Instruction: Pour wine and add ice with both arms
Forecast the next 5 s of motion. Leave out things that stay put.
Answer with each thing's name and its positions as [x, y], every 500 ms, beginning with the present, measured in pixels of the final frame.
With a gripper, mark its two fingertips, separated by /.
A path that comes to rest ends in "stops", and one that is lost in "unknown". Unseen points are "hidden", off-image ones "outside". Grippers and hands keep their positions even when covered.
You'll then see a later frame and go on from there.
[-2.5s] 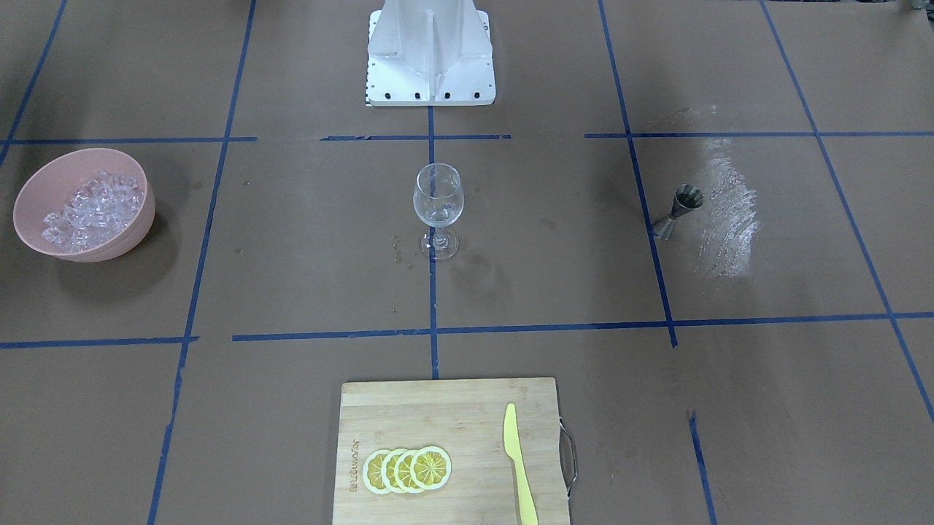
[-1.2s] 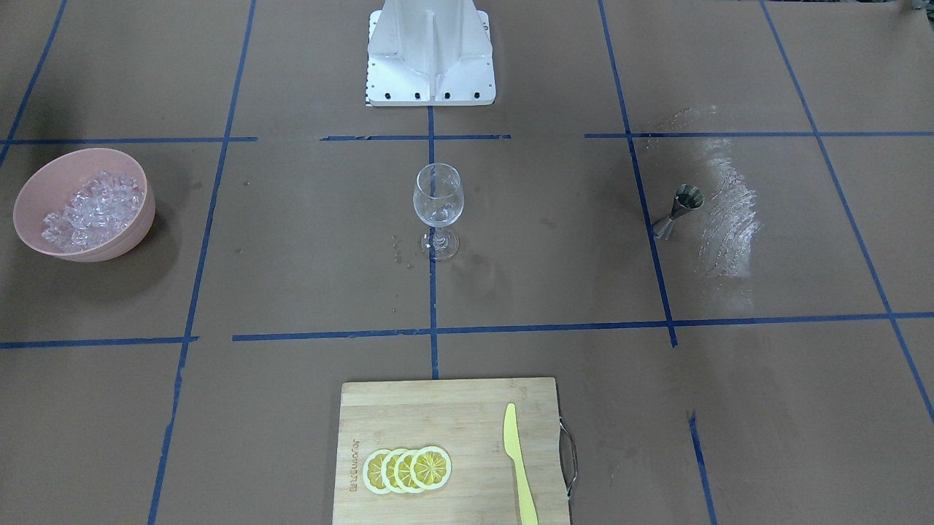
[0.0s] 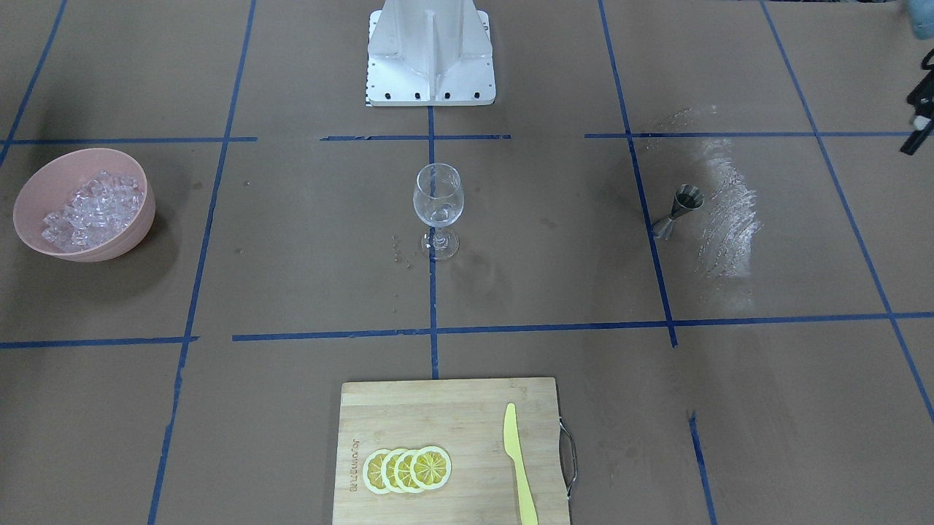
robot's left gripper: outside/[912, 156] [839, 194]/[774, 168] [772, 192]/[714, 175] [757, 196]/[703, 189] [735, 205]/[683, 200] [722, 210]/[671, 206] [711, 213]/[665, 210] [690, 218]/[660, 216] [689, 220]/[661, 219] stops

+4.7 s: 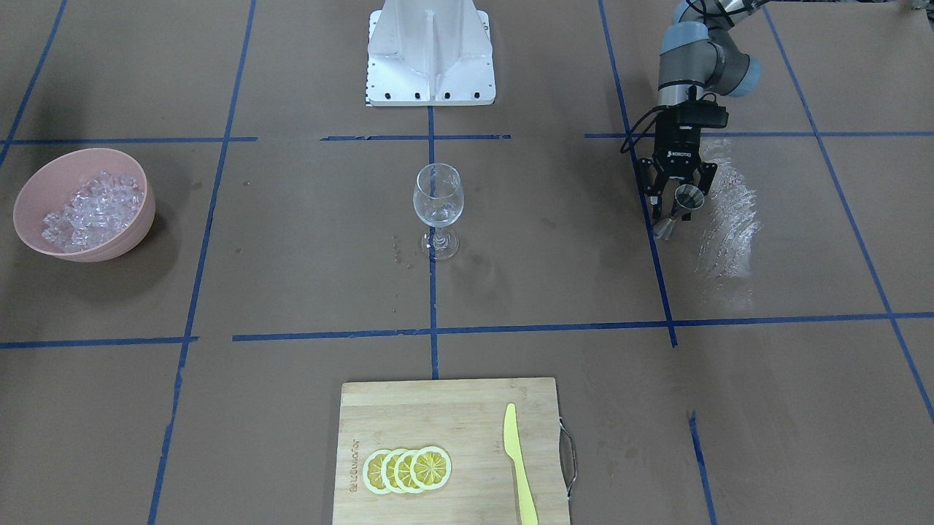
steel jigger: [677, 213] [675, 210] [673, 207] [671, 204] [625, 194] [577, 183] [529, 173] [513, 175] [499, 178] [486, 181] [480, 181]
robot's left gripper: [684, 222]/[657, 220] [682, 223]/[657, 221] [675, 222]/[664, 221] [673, 216]/[662, 215] [660, 196]/[647, 195] [595, 189]/[582, 187] [535, 187]/[523, 184] [508, 189]/[496, 186] [509, 198]/[498, 196] [492, 194]/[482, 193] [485, 192]/[476, 191]

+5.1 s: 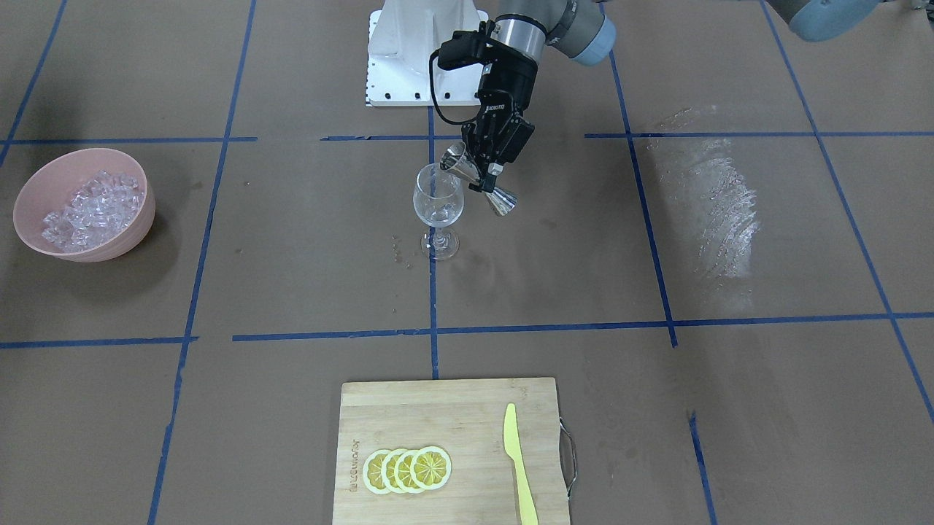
steel jigger: [479, 181] [485, 181] [494, 181] [498, 178] [500, 174] [493, 165] [497, 159] [519, 162] [560, 173] [612, 185] [668, 197]
robot's left gripper: [485, 192]/[477, 192] [492, 193]/[485, 194] [500, 192]/[496, 195] [503, 187]/[500, 192] [504, 182]/[504, 187] [497, 176]/[497, 182] [506, 167]/[504, 174] [510, 169]/[506, 175] [552, 188]/[542, 189] [634, 193]/[620, 192] [672, 213]/[659, 210]

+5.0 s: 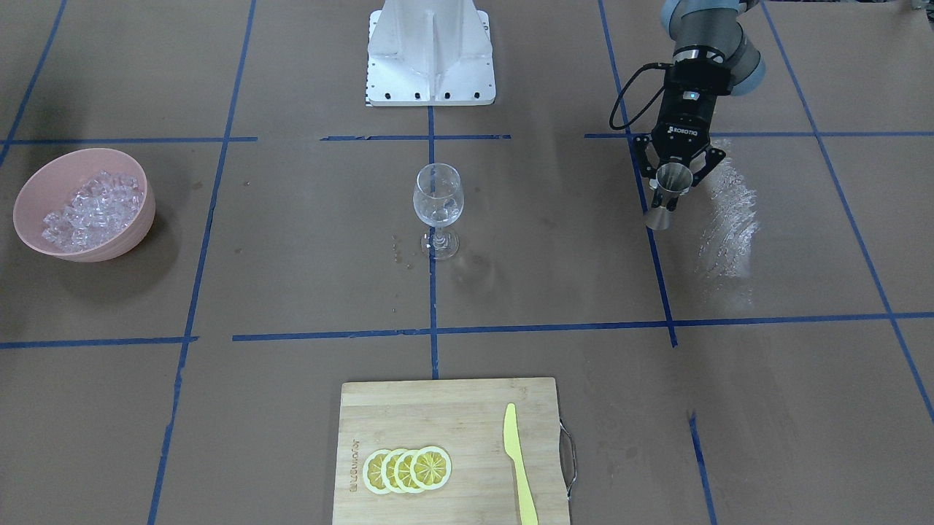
steel jigger: [665, 195] [700, 220] [696, 221] [688, 219] [680, 218] stops
robot's left gripper: [670, 211]/[657, 209] [701, 235]/[688, 233] [703, 239]/[691, 238] [684, 232]/[673, 231] [678, 229]/[667, 228] [691, 228]/[662, 224] [727, 213]/[676, 210] [742, 202]/[689, 198] [771, 228]/[713, 217] [890, 262]/[817, 252] outside

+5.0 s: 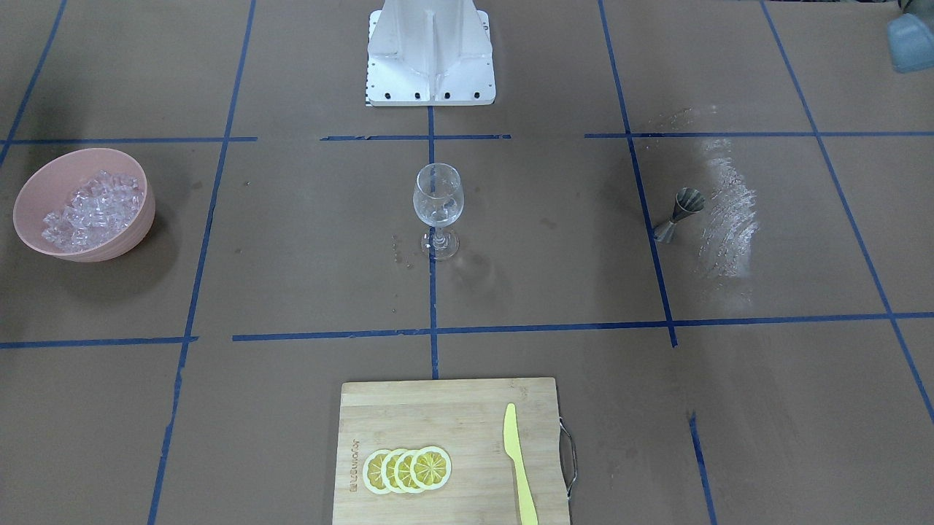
clear ice cube: [102, 198] [102, 198] [102, 198] [102, 198] [102, 198] [102, 198] [102, 198] [102, 198] [118, 191] [211, 169] [311, 166]
robot's right gripper: outside outside outside [36, 182]/outside [92, 194]/[41, 207] [105, 203]/[57, 214] [113, 204]/[73, 213] [105, 206]/[88, 210] [131, 187]/[113, 192] [221, 171]/[202, 177] [369, 163]/[350, 167]

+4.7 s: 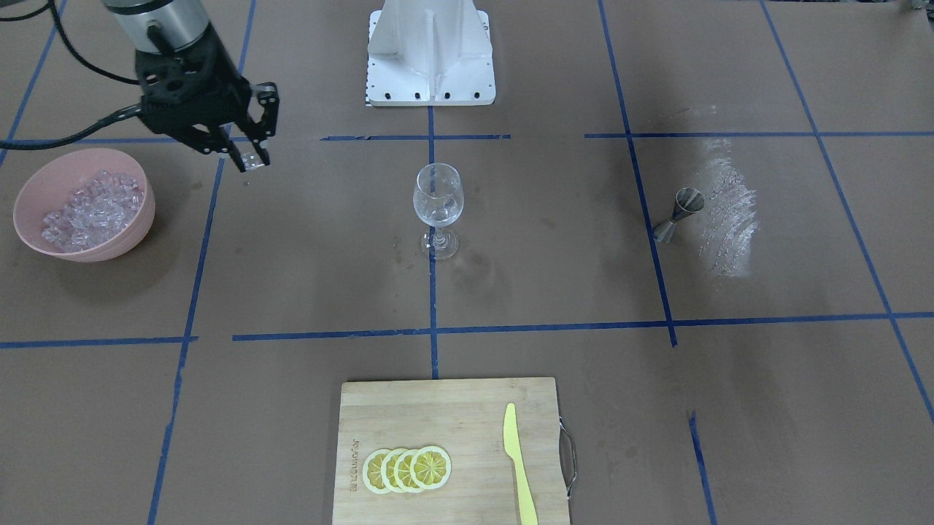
clear ice cube: [252, 162] [348, 168] [436, 174] [436, 176] [437, 182] [438, 209] stops
robot's right gripper: [275, 164]/[255, 170] [413, 167]/[394, 170] [447, 181]/[429, 183] [446, 184]/[427, 185] [462, 176]/[414, 181] [447, 177]/[382, 184] [266, 209]/[193, 225] [25, 232]/outside outside outside outside

